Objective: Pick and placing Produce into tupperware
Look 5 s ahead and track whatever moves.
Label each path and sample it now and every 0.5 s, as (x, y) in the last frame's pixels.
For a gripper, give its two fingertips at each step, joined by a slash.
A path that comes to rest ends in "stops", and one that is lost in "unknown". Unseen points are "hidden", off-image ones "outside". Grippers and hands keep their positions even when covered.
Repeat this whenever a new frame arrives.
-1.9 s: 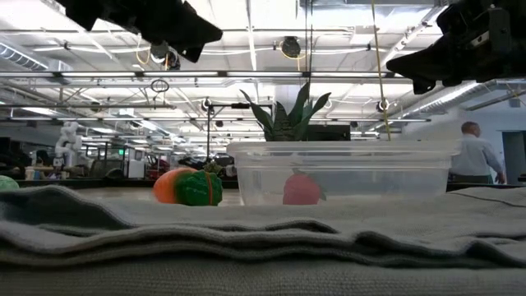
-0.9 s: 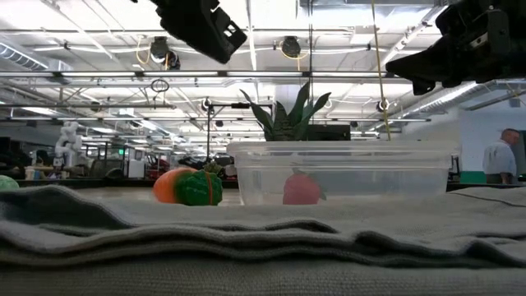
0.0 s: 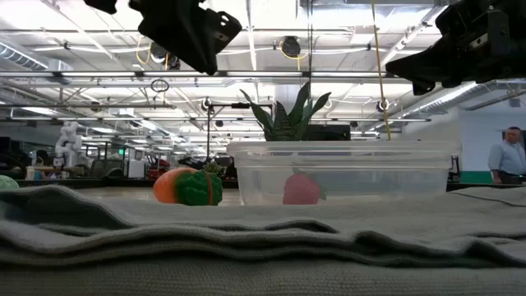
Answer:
toy carrot: (187, 187) (187, 187) (187, 187) (187, 187) (187, 187) (187, 187) (187, 187) (185, 187) (188, 173) (201, 138) (209, 89)
robot's left gripper: (214, 73)/(205, 71) (229, 73)/(191, 63) (213, 127)/(170, 124) (214, 136)/(167, 133) (209, 148)/(156, 154) (205, 191)/(149, 202) (206, 202)/(150, 214) (204, 202)/(151, 215) (202, 200)/(172, 206) (205, 178)/(175, 184) (216, 100)/(194, 100)

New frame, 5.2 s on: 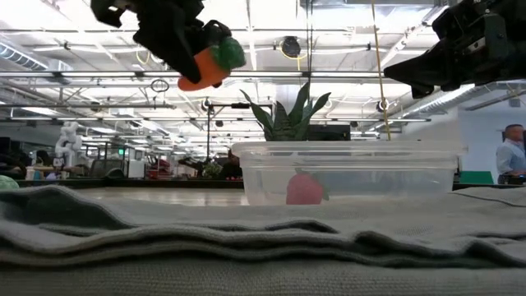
toy carrot: (211, 65) (215, 62) (222, 58) (265, 43) (286, 35) (301, 44) (334, 71) (367, 98) (372, 121) (372, 146) (370, 146)
robot's left gripper: (217, 85)/(200, 83) (219, 83)/(207, 78) (228, 77)/(216, 72) (273, 63)/(265, 58) (294, 55)/(285, 46) (306, 60)/(301, 51) (354, 101)/(348, 92) (368, 122)/(361, 112) (376, 150)/(370, 142) (373, 167)/(367, 160) (368, 170)/(361, 164)
robot's right gripper: (382, 73)/(382, 73) (382, 73)/(382, 73) (382, 73)/(382, 73) (382, 73)/(382, 73) (387, 59)/(387, 59) (398, 46)/(398, 46) (397, 52)/(397, 52) (397, 54)/(397, 54) (397, 57)/(397, 57) stops

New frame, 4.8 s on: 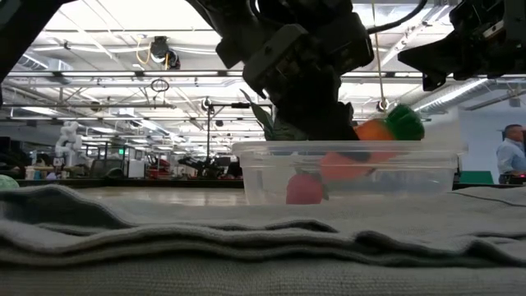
toy carrot: (371, 145) (368, 148) (362, 155) (362, 155) (362, 155) (361, 158) (359, 173) (364, 180) (368, 181) stops
toy strawberry: (306, 189) (306, 189) (306, 189) (306, 189) (306, 189) (303, 189) (288, 188) (295, 188) (305, 188) stops
robot's left gripper: (370, 168)/(364, 161) (367, 170)/(361, 164) (359, 177)/(355, 171) (359, 177)/(353, 173) (360, 176)/(353, 173) (359, 177)/(353, 172) (353, 205)/(348, 203) (356, 204)/(348, 199) (360, 160)/(353, 154) (357, 156)/(350, 150) (354, 126)/(348, 120)

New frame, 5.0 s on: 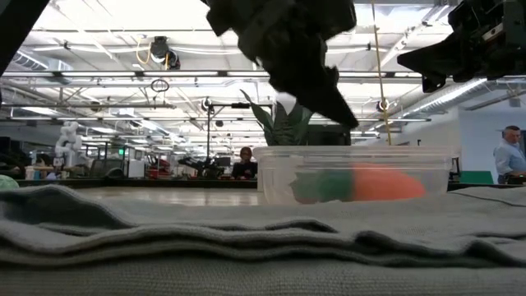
robot's left gripper: (354, 126)/(348, 120) (313, 80)/(313, 80) (274, 36)/(274, 36) (213, 56)/(213, 56) (173, 90)/(173, 90) (162, 93)/(162, 93) (153, 80)/(153, 80) (146, 79)/(145, 78) (114, 62)/(112, 61) (101, 84)/(79, 75) (81, 112)/(28, 92)

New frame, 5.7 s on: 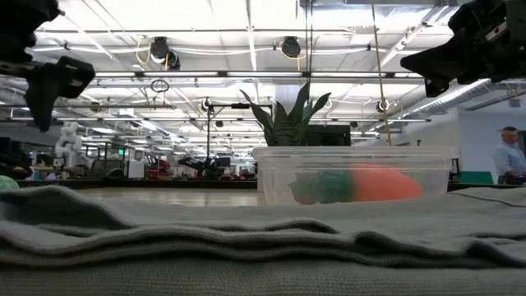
green toy pea pod: (4, 187) (4, 187) (4, 187) (4, 187) (3, 187) (13, 186) (23, 186) (24, 186) (21, 186) (21, 186) (34, 185)
robot's left gripper: (44, 130)/outside (24, 173)/outside (34, 174)/outside (34, 173)/outside (28, 195)/outside (51, 179)/outside (63, 181)/outside (57, 185)/(1, 194) (51, 208)/outside (54, 207)/outside (51, 204)/(20, 210)

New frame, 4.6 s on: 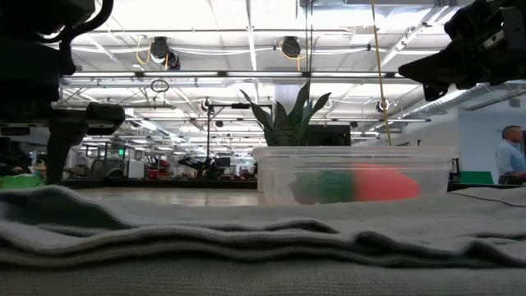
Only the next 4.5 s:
green toy pea pod: (21, 186) (37, 185) (78, 173) (126, 141) (191, 93) (251, 49) (262, 31) (270, 19) (284, 21) (299, 21)
robot's left gripper: (55, 206)/outside (53, 204)/(18, 210) (85, 188)/(57, 194) (137, 152)/(122, 153) (197, 110)/(188, 107) (257, 60)/(256, 54) (275, 33)/(275, 25) (275, 31)/(276, 24) (276, 33)/(277, 25) (316, 39)/(318, 30)
robot's right gripper: (397, 73)/(397, 73) (397, 73)/(397, 73) (397, 73)/(397, 73) (397, 73)/(397, 73) (397, 73)/(397, 73) (397, 73)/(397, 73) (397, 63)/(397, 63) (406, 48)/(406, 48) stops

